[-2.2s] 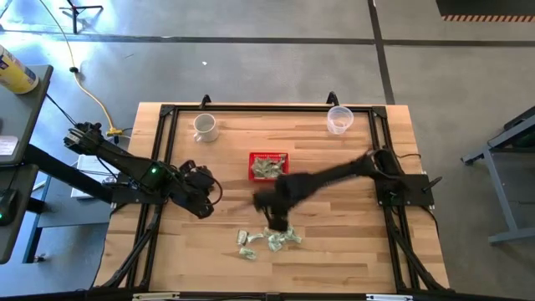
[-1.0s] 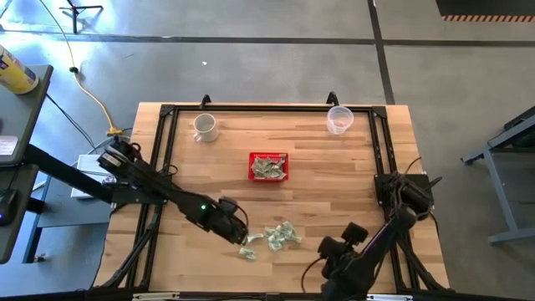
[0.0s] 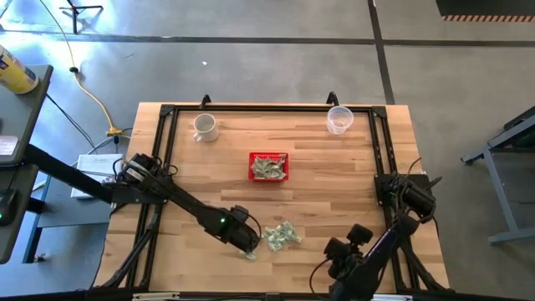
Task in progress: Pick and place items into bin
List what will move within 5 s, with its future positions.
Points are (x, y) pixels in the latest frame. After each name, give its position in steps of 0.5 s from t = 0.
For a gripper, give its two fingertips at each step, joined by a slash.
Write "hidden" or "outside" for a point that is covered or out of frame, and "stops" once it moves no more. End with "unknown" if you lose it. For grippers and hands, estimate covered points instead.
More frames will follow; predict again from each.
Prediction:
robot's left gripper: (238, 232)/(244, 236) (245, 238)/(248, 240) (242, 240)/(251, 246) (240, 239)/(245, 244) (243, 233)/(243, 233) (263, 182)/(263, 182) (260, 164)/(262, 167) (246, 162)/(250, 170) (229, 198)/(232, 202) (220, 194)/(223, 197) (218, 193)/(221, 196)
robot's right gripper: (341, 247)/(349, 234) (340, 247)/(348, 234) (340, 247)/(348, 235) (340, 247)/(347, 234) (339, 247)/(347, 234) (338, 247)/(346, 235) (327, 246)/(335, 233) (309, 216)/(318, 205) (283, 185)/(286, 181) (265, 157)/(265, 157) (258, 163)/(258, 163)

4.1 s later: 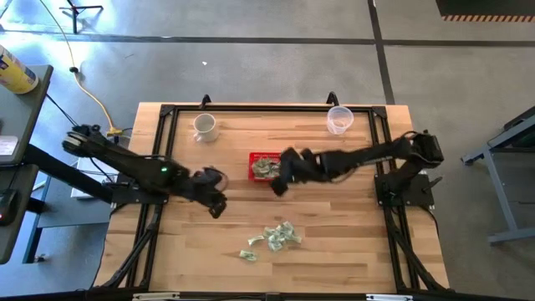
pale green wrapped candy: (255, 239) (255, 239) (255, 239) (255, 239) (255, 239) (255, 239) hidden hidden hidden (275, 171) (274, 171)
robot's left gripper: (225, 196)/(228, 199) (220, 194)/(223, 197) (218, 193)/(221, 196) (218, 193)/(221, 196) (236, 217)/(241, 224) (243, 226)/(251, 239) (252, 232)/(259, 246) (257, 232)/(257, 233) (264, 175)/(264, 175) (263, 164)/(264, 169) (249, 184)/(251, 201)
robot's right gripper: (279, 172)/(280, 171) (263, 159)/(263, 158) (257, 163)/(257, 163) (252, 170)/(252, 170) (301, 198)/(302, 190) (321, 228)/(326, 213) (326, 230)/(331, 216) (323, 223)/(330, 210) (323, 218)/(331, 206) (316, 220)/(323, 207) (306, 242)/(307, 227)

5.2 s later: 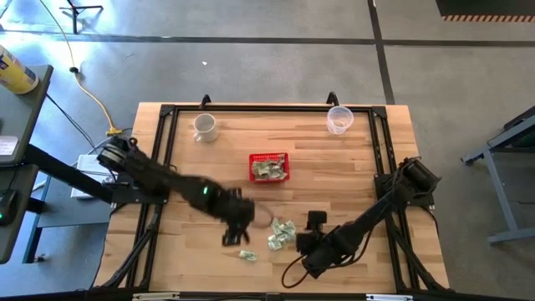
pale green wrapped candy: (247, 255) hidden hidden hidden (270, 170) stops
pale green wrapped candy: (293, 238) (293, 238) (293, 238) (293, 238) (293, 238) (293, 238) (293, 238) hidden hidden hidden (267, 166)
robot's left gripper: (244, 212)/(244, 229) (246, 247)/(242, 266) (249, 246)/(247, 256) (256, 220)/(256, 221) (264, 164)/(264, 165) (251, 164)/(253, 179) (223, 200)/(225, 215) (222, 210)/(224, 222) (222, 212)/(224, 221) (223, 220)/(226, 230) (230, 220)/(231, 230)
robot's right gripper: (304, 244)/(305, 229) (318, 251)/(317, 237) (309, 237)/(311, 223) (313, 198)/(321, 185) (312, 202)/(320, 190) (305, 235)/(308, 221) (296, 251)/(298, 236) (293, 243)/(296, 234) (297, 218)/(298, 218) (271, 168)/(271, 166) (289, 186)/(293, 174)

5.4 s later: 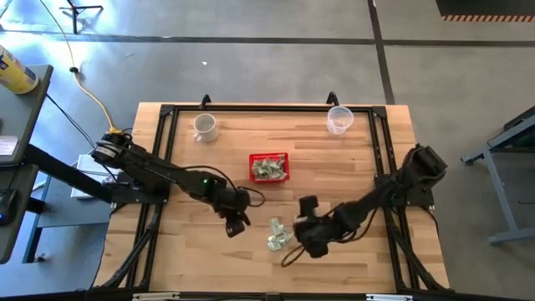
pale green wrapped candy: (298, 223) hidden hidden hidden hidden hidden (269, 165) stops
pale green wrapped candy: (275, 226) (275, 226) (275, 226) (275, 226) (275, 226) (275, 226) (275, 226) (275, 226) (275, 226) (272, 203) (268, 181)
robot's left gripper: (239, 217)/(242, 226) (225, 237)/(229, 246) (221, 242)/(226, 249) (221, 241)/(227, 247) (221, 239)/(227, 247) (240, 222)/(245, 230) (268, 227)/(266, 237) (278, 219)/(272, 232) (273, 218)/(272, 220) (271, 180)/(271, 180) (252, 172)/(253, 180)
robot's right gripper: (301, 231)/(298, 216) (298, 229)/(289, 218) (303, 228)/(293, 219) (303, 219)/(302, 217) (282, 166)/(282, 165) (272, 168)/(275, 161) (312, 194)/(311, 177) (319, 209)/(324, 191) (319, 213)/(326, 195) (319, 209)/(327, 192) (304, 226)/(308, 207)

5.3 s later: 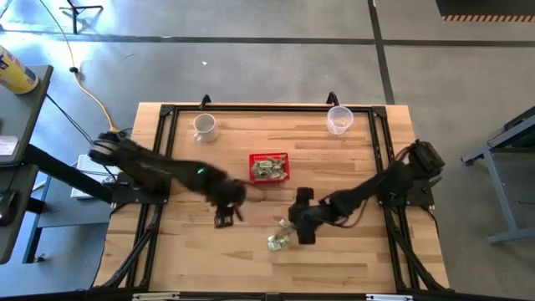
pale green wrapped candy: (275, 245) (275, 245) (274, 236) (281, 224) (283, 224) hidden hidden hidden hidden hidden (285, 224)
pale green wrapped candy: (275, 238) (275, 238) (275, 232) (281, 220) (282, 221) hidden hidden hidden hidden hidden hidden
pale green wrapped candy: (285, 238) (285, 238) hidden (292, 217) stops
robot's left gripper: (232, 199)/(233, 211) (221, 214)/(224, 225) (222, 212)/(226, 223) (230, 214)/(234, 225) (260, 214)/(264, 224) (278, 216)/(282, 226) (274, 209)/(274, 210) (286, 207)/(286, 222) (290, 202)/(290, 208) (287, 188)/(287, 188) (268, 175)/(268, 178)
robot's right gripper: (292, 227)/(291, 209) (285, 235)/(288, 217) (287, 220)/(288, 217) (276, 167)/(276, 167) (277, 178)/(282, 167) (315, 197)/(322, 179) (316, 204)/(324, 187) (320, 206)/(327, 189) (321, 208)/(330, 191) (320, 201)/(329, 185) (316, 203)/(324, 185)

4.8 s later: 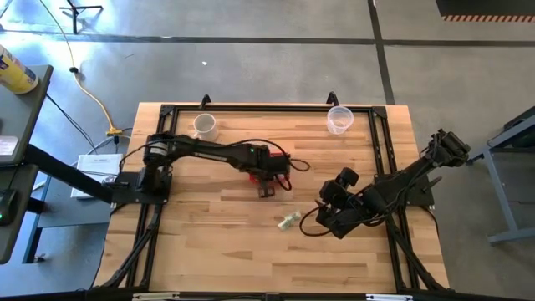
pale green wrapped candy: (285, 224) (285, 224) (285, 224) hidden hidden (271, 188) (273, 202) stops
pale green wrapped candy: (293, 217) hidden hidden hidden hidden hidden (281, 215) hidden hidden hidden (271, 170)
robot's left gripper: (269, 173)/(269, 174) (257, 170)/(260, 184) (215, 205)/(223, 221) (214, 208)/(222, 222) (226, 215)/(233, 229) (227, 213)/(235, 227) (230, 216)/(237, 230) (230, 216)/(237, 230) (232, 211)/(239, 225) (236, 202)/(244, 215) (262, 203)/(263, 219)
robot's right gripper: (316, 198)/(325, 182) (308, 229)/(308, 210) (292, 231)/(289, 214) (287, 221)/(286, 216) (273, 167)/(273, 167) (274, 203)/(274, 200) (293, 226)/(294, 207) (287, 228)/(288, 213) (288, 202)/(288, 201) (274, 167)/(275, 163) (296, 193)/(299, 175)

